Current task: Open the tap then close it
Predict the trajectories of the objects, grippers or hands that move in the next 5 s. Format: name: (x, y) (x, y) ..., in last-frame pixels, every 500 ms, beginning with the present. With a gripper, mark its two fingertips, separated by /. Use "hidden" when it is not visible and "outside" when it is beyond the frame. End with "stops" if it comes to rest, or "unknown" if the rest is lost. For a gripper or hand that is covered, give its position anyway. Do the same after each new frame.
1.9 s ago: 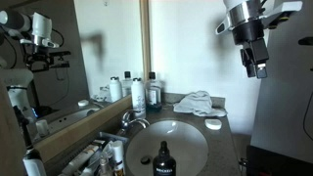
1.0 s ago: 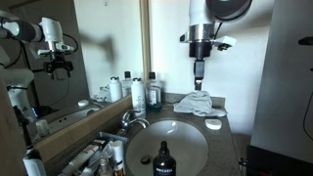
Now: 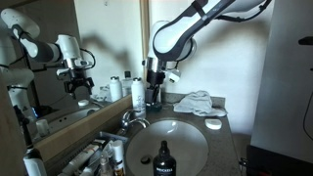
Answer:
gripper: (153, 103)/(149, 110) (145, 106)/(139, 114) (141, 108)/(135, 115) (137, 111)/(135, 114) (137, 111)/(135, 113) (132, 108)/(130, 110) stops

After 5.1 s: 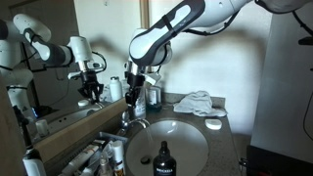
gripper: (132, 108)/(130, 110) (132, 108)/(130, 110) (132, 108)/(130, 110) (133, 108)/(130, 110) (133, 108)/(131, 110) (136, 110)/(134, 112) (138, 112)/(136, 114) (139, 112)/(137, 114) (153, 114)/(150, 118) (167, 103)/(162, 108) (167, 85)/(162, 90)

